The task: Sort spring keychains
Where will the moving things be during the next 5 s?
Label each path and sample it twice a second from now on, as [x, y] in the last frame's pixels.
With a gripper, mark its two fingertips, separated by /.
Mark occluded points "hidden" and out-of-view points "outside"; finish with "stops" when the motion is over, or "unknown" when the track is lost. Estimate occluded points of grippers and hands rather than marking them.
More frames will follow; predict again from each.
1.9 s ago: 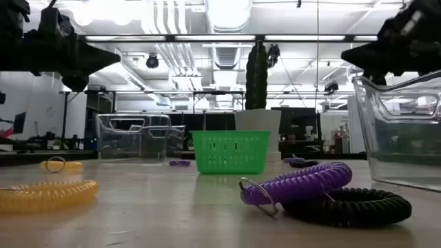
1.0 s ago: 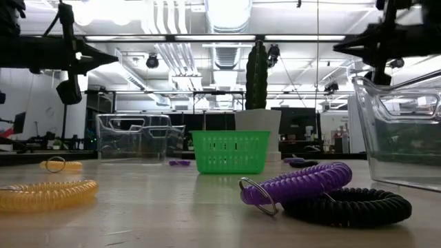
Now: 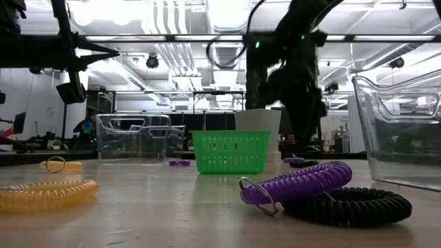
black spring keychain: [304, 164] [304, 164] [309, 155] [322, 110] [350, 53] [387, 60] [424, 67] [440, 54] hidden hidden hidden
robot's left gripper: [120, 59]/[120, 59] [120, 57]/[120, 57] [120, 53]/[120, 53] [120, 53]/[120, 53] [120, 55]/[120, 55] [120, 55]/[120, 55] [120, 55]/[120, 55] [119, 34]/[118, 32] [115, 2]/outside [53, 20]/outside outside
robot's right gripper: [299, 141]/[305, 145] [308, 159]/[311, 160] [313, 168]/[314, 168] [314, 126]/[314, 126] outside outside outside outside outside outside outside

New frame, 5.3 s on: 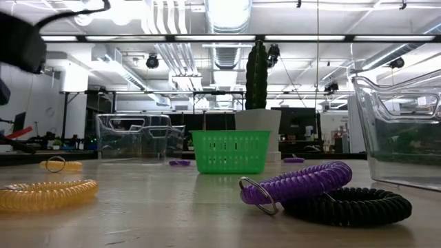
robot's left gripper: outside outside [28, 3]/[28, 3] outside outside outside outside outside outside outside outside

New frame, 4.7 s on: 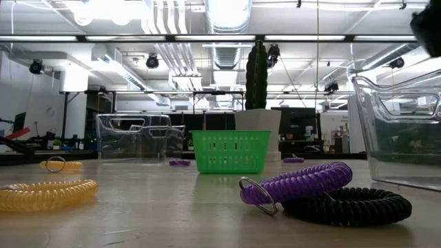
purple spring keychain: [296, 185] [296, 185] [296, 185] [296, 185] [296, 185] [276, 184] [245, 183] hidden hidden hidden hidden
black spring keychain: [346, 207] [346, 207] [346, 207] [346, 207] [346, 207] [335, 201] [319, 194] stops
robot's left gripper: outside outside outside [224, 2]/outside [281, 100]/[290, 57] [272, 176]/[281, 176] [241, 92]/[241, 91] outside outside outside outside

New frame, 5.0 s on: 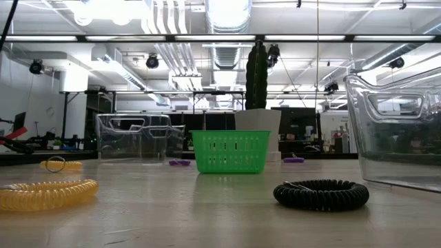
purple spring keychain: hidden hidden [234, 19] [231, 121] [228, 143] [226, 164] stops
yellow spring keychain: [44, 196] [44, 196] [44, 196] [44, 196] [44, 196] [44, 196] [44, 196] [44, 196] [44, 195] [46, 194] [70, 163]
robot's left gripper: outside outside outside outside outside outside [134, 22]/[129, 1] [108, 97]/[105, 73] [89, 121]/[78, 96] [68, 189]/[47, 189] [71, 174]/[71, 174]
robot's right gripper: outside outside [232, 14]/[232, 15] [232, 116]/[232, 116] [225, 123]/[235, 128] [218, 15]/[235, 37] outside outside outside outside outside

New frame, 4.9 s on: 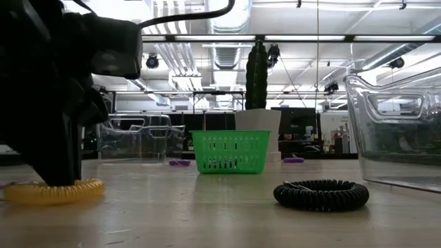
yellow spring keychain: [54, 192] [134, 45] hidden hidden hidden [134, 47] [128, 115] [128, 151] [128, 158] stops
robot's left gripper: [66, 189]/[65, 189] [135, 42]/[135, 42] outside outside outside [126, 56]/[126, 56] [122, 110]/[122, 110] [125, 121]/[130, 121] [127, 82]/[134, 77] [86, 70]/[93, 61] [55, 130]/[61, 129]

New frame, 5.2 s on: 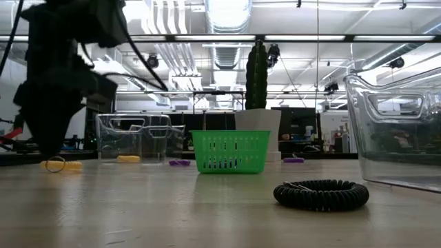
yellow spring keychain: [61, 165] [65, 165] [65, 165] [65, 164] [64, 164] [64, 164] [64, 164] [54, 165] [83, 126] [156, 37] [150, 81]
robot's left gripper: [45, 151]/[51, 151] [33, 162]/[36, 161] [82, 116]/[82, 116] [60, 155]/[61, 155] [68, 133]/[68, 133] [90, 96]/[90, 96] [63, 139]/[64, 138] [52, 163]/[53, 163] [98, 105]/[98, 104] [162, 31]/[162, 31] [147, 96]/[147, 95]

